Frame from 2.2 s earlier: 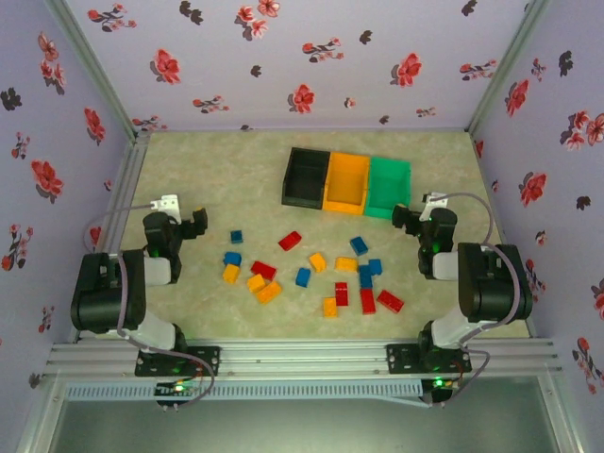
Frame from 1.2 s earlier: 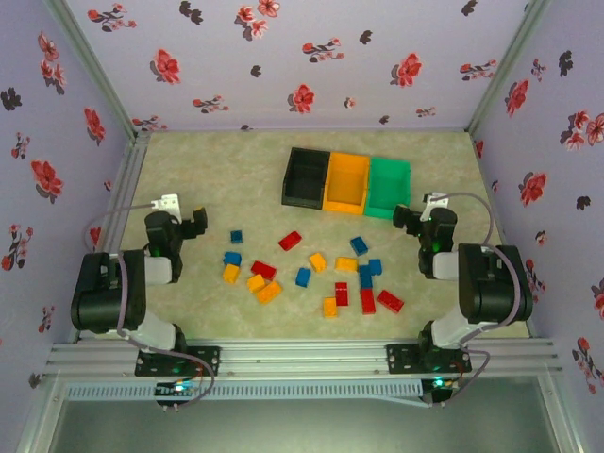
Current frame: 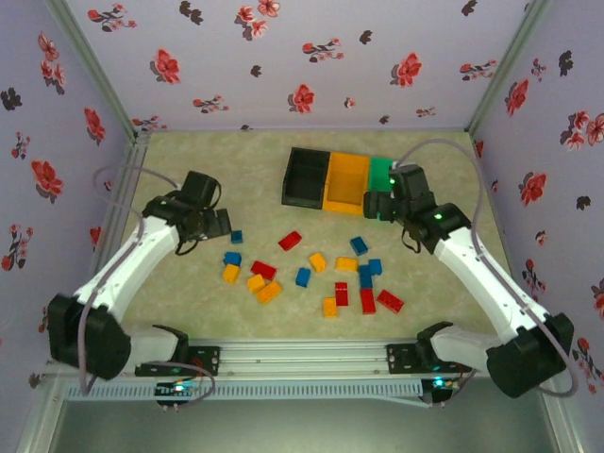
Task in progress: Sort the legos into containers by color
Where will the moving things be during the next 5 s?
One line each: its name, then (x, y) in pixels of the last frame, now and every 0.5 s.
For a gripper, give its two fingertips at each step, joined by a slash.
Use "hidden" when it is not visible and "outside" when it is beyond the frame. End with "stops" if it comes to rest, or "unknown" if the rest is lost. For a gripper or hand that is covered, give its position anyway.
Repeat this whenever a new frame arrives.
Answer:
small blue brick: (236, 237) hidden (236, 237) (236, 237) hidden hidden (310, 179) stops
robot's left gripper: (186, 233)/(220, 225) (211, 248)/(237, 242) (223, 242)/(243, 239) (231, 238)/(243, 236) (237, 214)/(246, 213) (272, 173)/(281, 172) (294, 163)/(311, 161) (269, 164)/(293, 163) (234, 202)/(260, 202) stops
robot's right gripper: (373, 200)/(408, 200) (358, 211)/(388, 211) (355, 218)/(384, 217) (357, 220)/(384, 219) (363, 223)/(390, 222) (367, 227)/(393, 228) (369, 229)/(395, 231) (368, 232)/(395, 233) (357, 239)/(381, 239) (353, 251)/(374, 249) (354, 245)/(370, 244)

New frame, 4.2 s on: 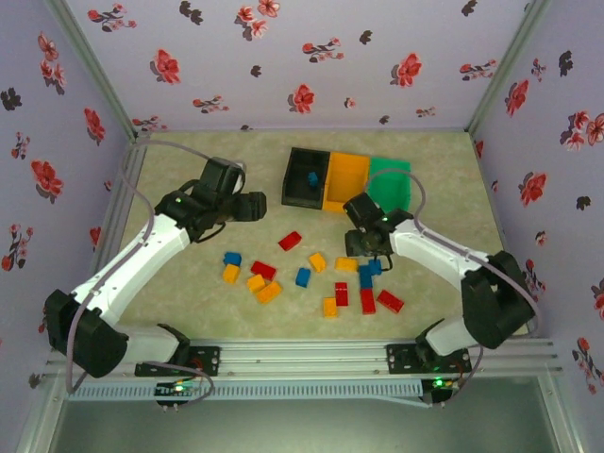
blue brick: hidden hidden hidden (359, 243) (359, 237) hidden hidden hidden (304, 172) stops
robot's left gripper: (234, 203)/(260, 203) (233, 203)/(259, 202) (233, 203)/(259, 202) (230, 202)/(257, 201) (228, 202)/(254, 200) (225, 203)/(252, 202) (217, 216)/(244, 213) (215, 220)/(242, 217) (217, 237)/(243, 233) (227, 265)/(251, 260) (237, 283)/(261, 276)
robot's right gripper: (355, 247)/(376, 245) (352, 248)/(371, 246) (354, 246)/(368, 244) (355, 244)/(364, 243) (352, 221)/(360, 220) (343, 186)/(351, 186) (316, 165)/(324, 164) (298, 157)/(316, 157) (321, 181)/(342, 179) (331, 206)/(351, 205) (330, 210)/(350, 208)

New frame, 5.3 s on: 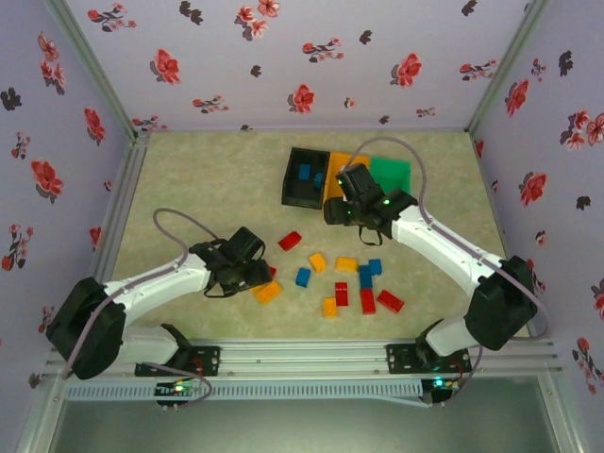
small yellow brick: (256, 282) (256, 282) (256, 282) hidden hidden hidden hidden hidden (349, 186) stops
robot's left gripper: (241, 285)/(264, 277) (244, 286)/(264, 279) (247, 285)/(262, 281) (255, 258)/(270, 256) (287, 220)/(301, 221) (328, 186)/(341, 188) (333, 183)/(354, 186) (306, 187)/(328, 192) (278, 206)/(302, 210) (267, 211)/(291, 215) (260, 213)/(284, 216)
robot's right gripper: (331, 211)/(351, 210) (333, 212)/(353, 211) (335, 211)/(355, 209) (343, 214)/(364, 213) (359, 217)/(380, 216) (369, 224)/(391, 223) (370, 226)/(391, 226) (372, 227)/(394, 227) (362, 232)/(383, 231) (343, 241)/(363, 239) (318, 255)/(336, 251)

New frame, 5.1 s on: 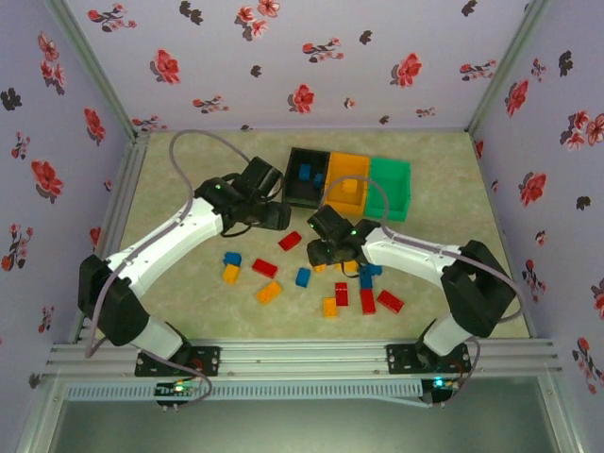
yellow brick: (317, 261) (317, 261) (317, 258) (316, 252) hidden (345, 188) hidden hidden hidden hidden hidden
robot's left gripper: (258, 213)/(282, 217) (254, 215)/(279, 218) (253, 215)/(278, 218) (251, 216)/(275, 218) (247, 217)/(272, 220) (244, 219)/(270, 222) (241, 227)/(267, 230) (219, 258)/(245, 257) (214, 273)/(239, 273) (221, 275)/(242, 276) (224, 274)/(238, 275)
robot's right gripper: (315, 254)/(333, 251) (311, 259)/(326, 255) (313, 260)/(323, 257) (318, 227)/(328, 225) (339, 174)/(348, 173) (333, 169)/(350, 170) (331, 185)/(350, 184) (329, 202)/(347, 201) (331, 207)/(349, 206) (334, 211)/(353, 210) (337, 210)/(355, 210)

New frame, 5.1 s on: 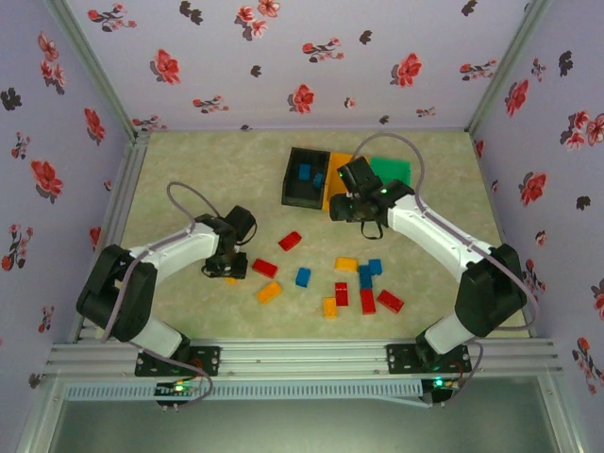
small yellow brick: (231, 275) hidden hidden hidden hidden (340, 191) stops
robot's left gripper: (225, 274)/(237, 275) (231, 249)/(242, 249) (264, 200)/(274, 201) (315, 172)/(324, 173) (332, 171)/(346, 173) (318, 173)/(337, 175) (273, 204)/(294, 206) (252, 212)/(273, 212) stops
robot's right gripper: (337, 210)/(355, 210) (349, 212)/(368, 212) (370, 218)/(389, 219) (374, 221)/(393, 223) (377, 227)/(396, 229) (376, 229)/(395, 230) (352, 242)/(371, 241) (340, 264)/(362, 258) (343, 269)/(362, 262) (344, 261)/(361, 255) (349, 257)/(358, 254)

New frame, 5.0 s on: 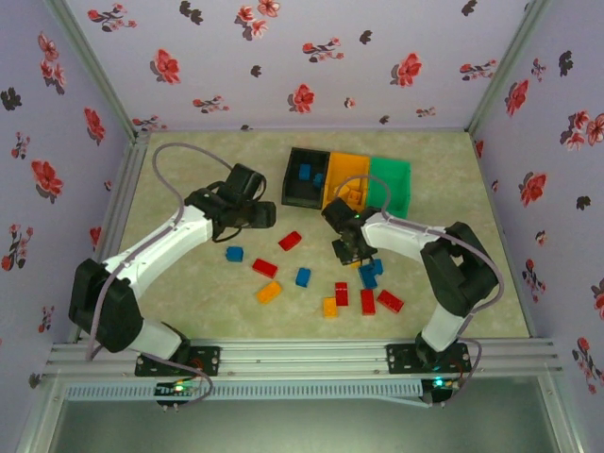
long yellow brick: (353, 258) (355, 218) (351, 176) stops
long red brick: (264, 268) (264, 268) (264, 268) (264, 268) (264, 268) (264, 268) (264, 268) (267, 267) (268, 264) (274, 249) (282, 229)
robot's left gripper: (248, 214)/(269, 214) (245, 214)/(266, 213) (240, 220)/(262, 219) (231, 223)/(254, 221) (220, 236)/(245, 235) (225, 250)/(250, 248) (250, 269)/(275, 265) (258, 271)/(281, 267) (263, 264)/(277, 263) (267, 254)/(276, 254) (293, 204)/(302, 204)
robot's right gripper: (349, 257)/(358, 254) (350, 213)/(359, 212) (344, 171)/(353, 171) (340, 174)/(358, 175) (347, 190)/(366, 191) (346, 210)/(365, 210) (342, 213)/(361, 213) (344, 218)/(364, 217) (346, 218)/(366, 216) (350, 214)/(370, 213) (366, 207)/(387, 208)

